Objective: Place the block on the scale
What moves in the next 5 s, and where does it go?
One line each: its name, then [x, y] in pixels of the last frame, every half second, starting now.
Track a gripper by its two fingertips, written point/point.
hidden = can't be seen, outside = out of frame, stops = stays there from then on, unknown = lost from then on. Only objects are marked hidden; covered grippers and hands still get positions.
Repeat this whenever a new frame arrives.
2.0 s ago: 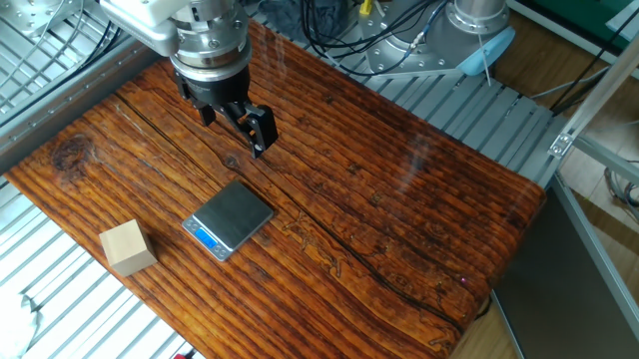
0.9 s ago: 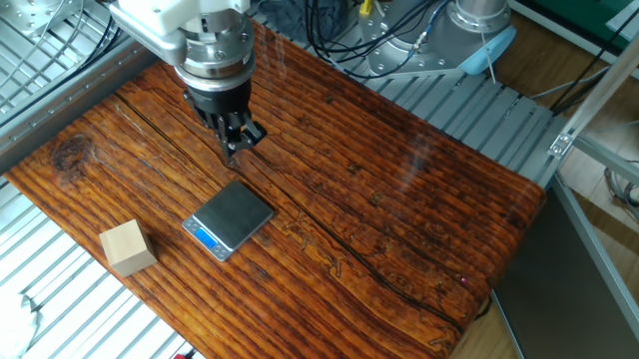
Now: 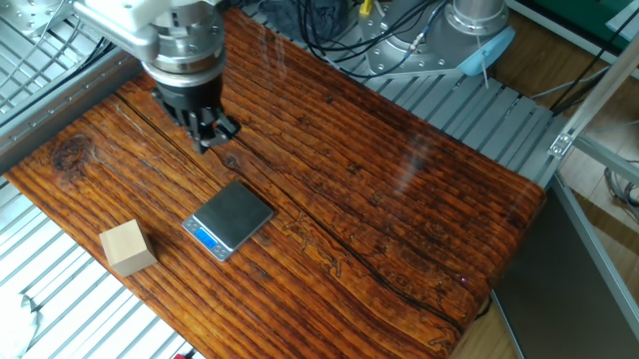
gripper: [203, 145]/[202, 145] [186, 146]/[186, 146] [185, 145]/[185, 145] [181, 148]/[180, 147] [166, 149]/[164, 148] [148, 168]/[140, 165] [138, 179]/[128, 176] [120, 186]/[109, 182] [127, 201]/[113, 191] [117, 209]/[106, 194] [117, 208]/[99, 196]

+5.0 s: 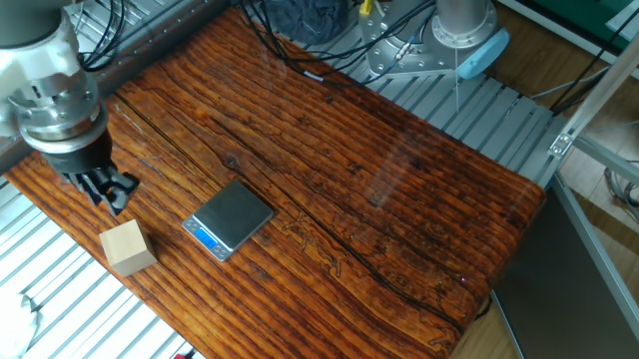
gripper: [119, 209]/[99, 199] [128, 211]/[95, 212] [125, 217]/[91, 225] [122, 219]/[91, 233] [128, 220]/[95, 233] [141, 221]/[101, 238] [136, 225]/[94, 246] [138, 229]/[97, 250] [145, 227]/[102, 250] [129, 229]/[87, 249] [123, 238]/[81, 256]

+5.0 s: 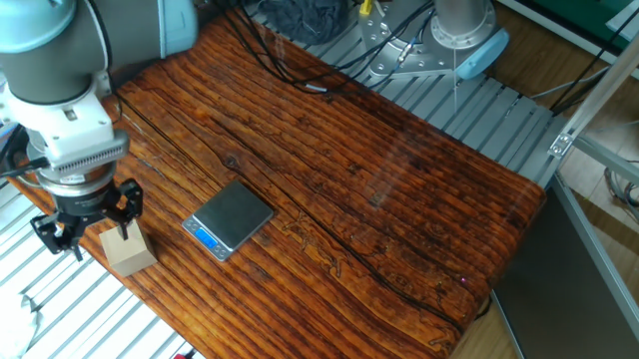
wooden block: [128, 248] [128, 248] [128, 248] [128, 248] [128, 248] [128, 248] [128, 248] [128, 248] [127, 248] [124, 246] [123, 236]
gripper: [123, 235]/[80, 253] [129, 239]/[89, 258] [139, 220]/[99, 243] [151, 225]/[107, 249] [144, 230]/[96, 252] [141, 229]/[93, 251] [147, 229]/[101, 249] [150, 232]/[106, 251] [147, 237]/[109, 253] [141, 241]/[112, 252] [133, 232]/[116, 238]

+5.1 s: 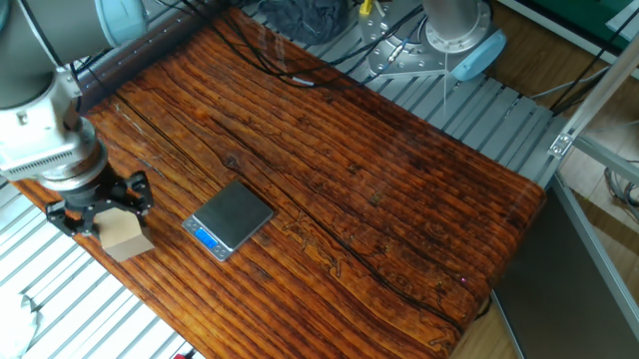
wooden block: [123, 233] [130, 228] [143, 230] [141, 234] [137, 235] [135, 231] [154, 220] [169, 215] [182, 212] [195, 210] [207, 209]
gripper: [133, 229]/[118, 235] [135, 223]/[126, 224] [147, 229]/[139, 228] [144, 231]/[144, 231] [141, 233]/[141, 233] [135, 232]/[135, 231] [152, 215]/[151, 214] [170, 211]/[169, 211] [183, 210]/[183, 210] [195, 207]/[195, 207] [209, 207]/[208, 207]

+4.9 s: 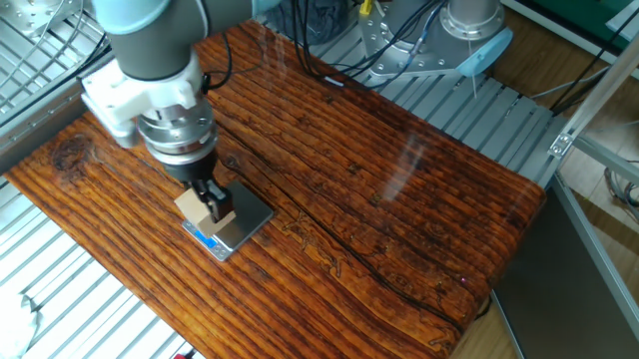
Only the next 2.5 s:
wooden block: [206, 208] [215, 209] [220, 209] [221, 213] [223, 219] [223, 219]
gripper: [206, 207]/[205, 207] [217, 206]/[216, 206] [222, 208]/[218, 204] [231, 217]/[210, 200] [239, 225]/[202, 199] [228, 222]/[196, 202]

